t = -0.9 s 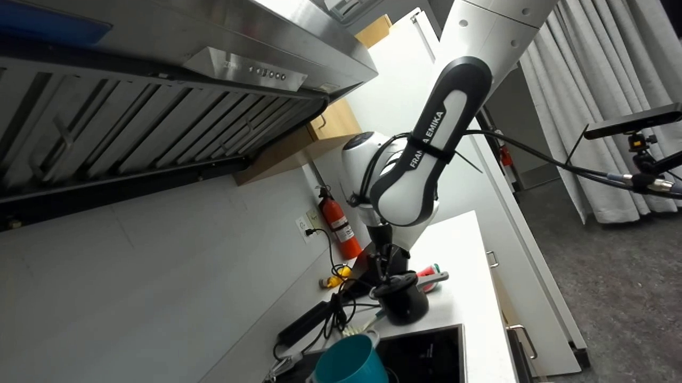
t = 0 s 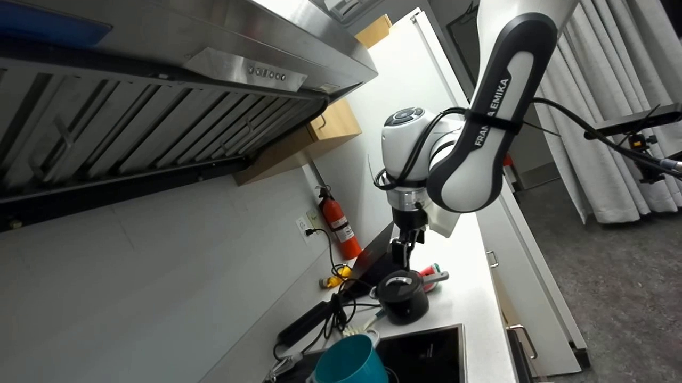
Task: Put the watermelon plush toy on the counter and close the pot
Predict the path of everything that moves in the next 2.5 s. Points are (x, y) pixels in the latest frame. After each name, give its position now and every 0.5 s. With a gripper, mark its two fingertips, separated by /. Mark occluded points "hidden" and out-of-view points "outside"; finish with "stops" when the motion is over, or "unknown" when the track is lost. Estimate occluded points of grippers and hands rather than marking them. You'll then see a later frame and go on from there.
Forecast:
gripper: (420, 244)/(406, 270) (416, 236)/(402, 262) (438, 233)/(426, 261) (466, 213)/(460, 241) (480, 183)/(477, 207) (486, 171)/(482, 192)

